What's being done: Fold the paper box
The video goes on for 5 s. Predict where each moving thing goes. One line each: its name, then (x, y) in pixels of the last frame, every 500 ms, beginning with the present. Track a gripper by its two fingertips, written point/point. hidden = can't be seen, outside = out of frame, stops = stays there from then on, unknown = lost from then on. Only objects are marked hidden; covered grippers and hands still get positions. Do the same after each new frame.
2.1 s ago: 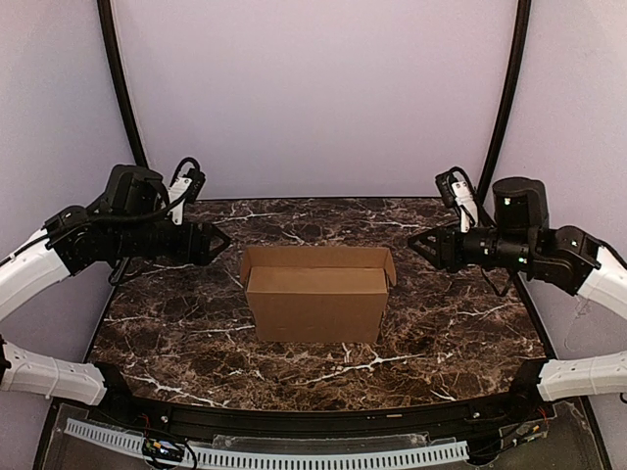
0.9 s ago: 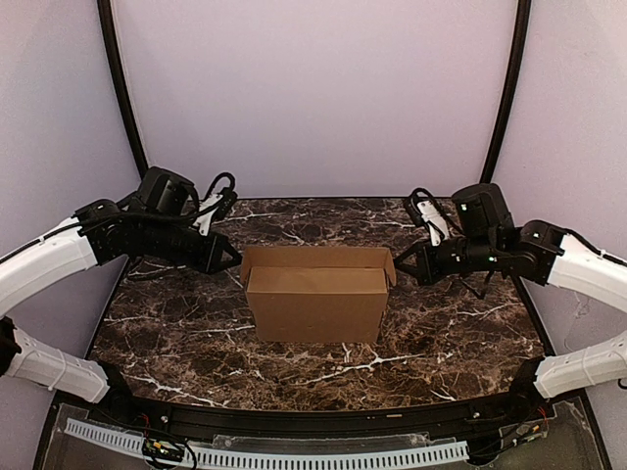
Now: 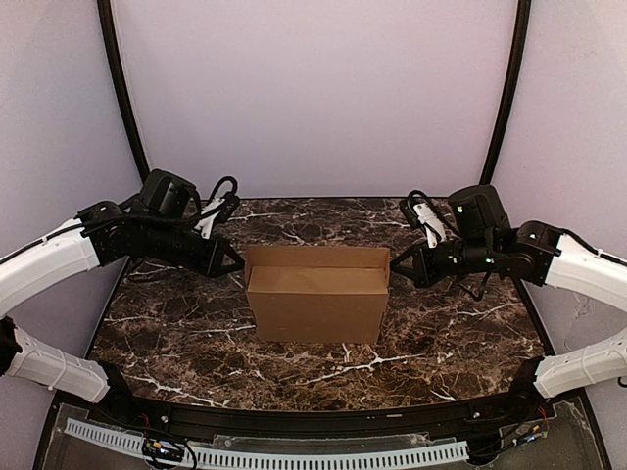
robot's left gripper: (243, 265)/(243, 265) (239, 272)/(240, 272) (241, 274)/(241, 274) (245, 277)/(245, 277) (244, 283)/(244, 283) (231, 281)/(233, 282) (221, 247)/(235, 252) (236, 248)/(252, 253) (249, 247)/(254, 249) (246, 246)/(254, 248) (239, 243)/(250, 246)
robot's right gripper: (391, 266)/(391, 266) (391, 271)/(391, 271) (391, 272)/(392, 272) (392, 277)/(392, 277) (391, 279)/(392, 279) (401, 275)/(401, 275) (399, 245)/(407, 242) (387, 251)/(398, 247) (384, 252)/(391, 249) stops

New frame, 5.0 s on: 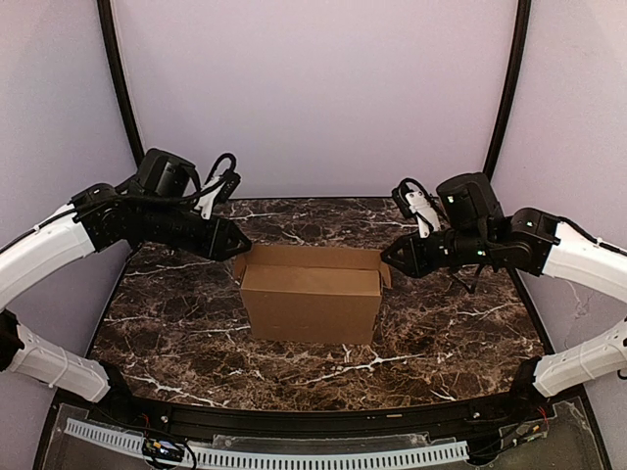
robot's left gripper: (239, 243)/(250, 246) (238, 246)/(245, 248) (239, 252)/(245, 253) (232, 247)/(243, 250) (238, 251)/(243, 252) (236, 249)/(243, 251) (236, 248)/(241, 250) (237, 249)/(240, 250) (238, 250)/(241, 251) (230, 250)/(242, 255) (218, 238)/(235, 245)
robot's right gripper: (382, 257)/(390, 254) (379, 261)/(385, 258) (378, 259)/(384, 257) (379, 259)/(384, 257) (379, 258)/(383, 257) (378, 258)/(381, 257) (377, 258)/(380, 257) (377, 257)/(378, 257) (371, 259)/(374, 258) stops

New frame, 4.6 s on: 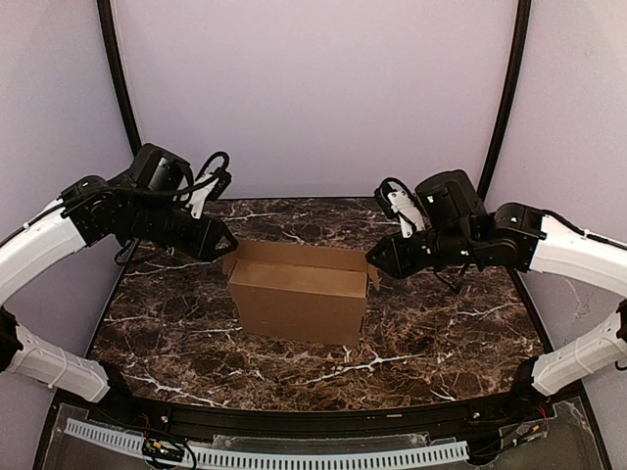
brown cardboard box: (300, 291) (300, 291) (300, 291) (301, 292) (303, 293) (305, 294) (307, 295) (308, 296) (310, 296) stops
robot's left gripper: (220, 239)/(236, 246) (224, 244)/(237, 250) (231, 248)/(239, 252) (232, 250)/(235, 252) (232, 251)/(234, 252) (234, 253)/(235, 253) (237, 253)/(239, 254) (237, 253)/(239, 254) (240, 256)/(241, 256) (242, 259)/(243, 260) (243, 261)/(245, 262)
robot's right gripper: (368, 257)/(375, 255) (367, 257)/(374, 255) (366, 258)/(373, 256) (367, 258)/(371, 257) (365, 258)/(371, 256) (366, 264)/(375, 261) (370, 264)/(385, 261) (376, 274)/(385, 272) (379, 272)/(384, 271) (384, 269)/(386, 268) (386, 267)/(387, 267)

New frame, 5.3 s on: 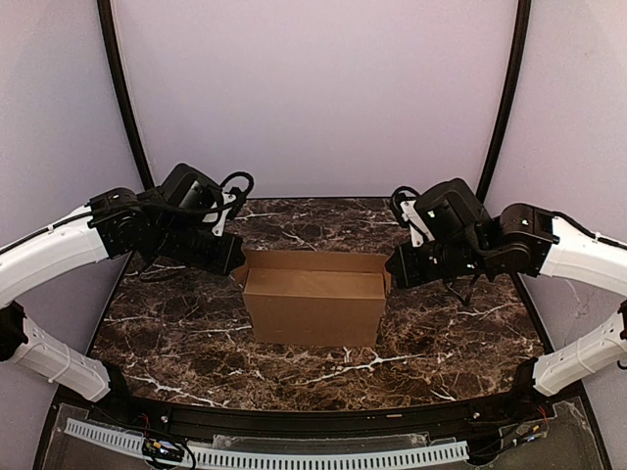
robot's left gripper: (244, 261)/(244, 261) (245, 261)/(245, 261) (244, 260)/(245, 260) (246, 258)/(247, 258) (250, 256)/(250, 256) (249, 258)/(249, 258) (246, 260)/(246, 260) (247, 261)/(247, 261) (250, 262)/(251, 262) (252, 269)/(252, 269) (252, 284)/(252, 284)
robot's right gripper: (386, 267)/(387, 266) (386, 261)/(387, 261) (384, 261)/(385, 261) (385, 265)/(386, 264) (387, 265)/(388, 265) (386, 264)/(387, 263) (382, 252)/(382, 252) (384, 249)/(385, 249) (389, 264)/(389, 264) (389, 272)/(389, 272) (388, 286)/(388, 285)

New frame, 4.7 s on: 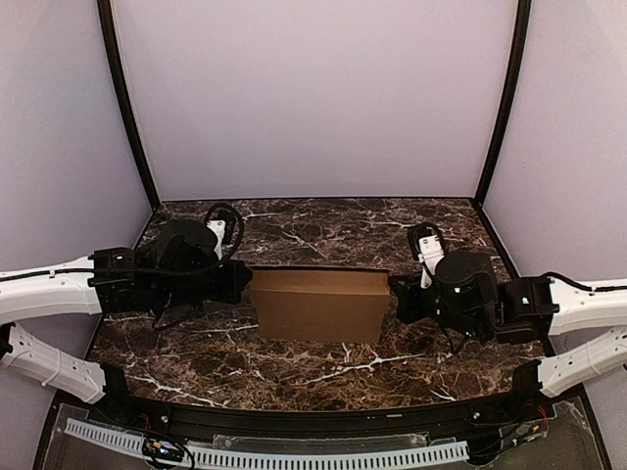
robot's left gripper: (252, 277)/(252, 277) (251, 285)/(252, 285) (253, 287)/(254, 287) (254, 287)/(254, 287) (252, 290)/(258, 291) (245, 303)/(261, 306) (267, 251)/(268, 251) (272, 279)/(272, 279) (269, 284)/(269, 285) (271, 282)/(271, 283) (274, 281)/(274, 281)
robot's right gripper: (388, 280)/(389, 280) (382, 293)/(390, 291) (379, 291)/(399, 280) (351, 256)/(358, 252) (335, 273)/(335, 273) (331, 281)/(331, 281) (329, 286)/(330, 285) (329, 289)/(330, 289) (330, 290)/(331, 290) (376, 255)/(376, 255) (378, 287)/(379, 287)

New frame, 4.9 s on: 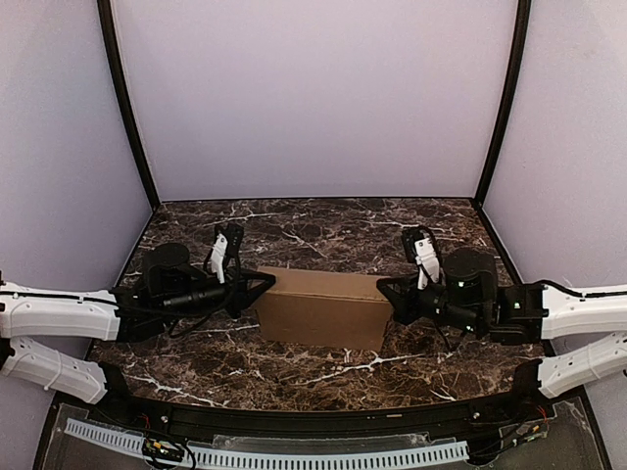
brown cardboard box: (321, 308) (324, 307) (324, 308) (324, 307) (326, 303) (325, 303) (324, 303) (320, 303) (322, 302) (331, 304) (339, 305)
robot's left gripper: (274, 281)/(274, 281) (275, 278)/(277, 279) (264, 260)/(277, 266) (274, 303)/(275, 303) (301, 345)/(301, 345) (306, 327)/(306, 327) (313, 321)/(313, 321) (298, 322)/(298, 322) (298, 322)/(298, 321) (307, 314)/(307, 314) (314, 304)/(314, 304)
robot's right gripper: (379, 286)/(379, 286) (382, 286)/(382, 286) (379, 251)/(384, 248) (372, 239)/(375, 238) (360, 258)/(361, 258) (351, 266)/(352, 266) (341, 277)/(342, 277) (323, 289)/(323, 289) (357, 251)/(357, 251) (336, 285)/(336, 285) (327, 293)/(327, 293)

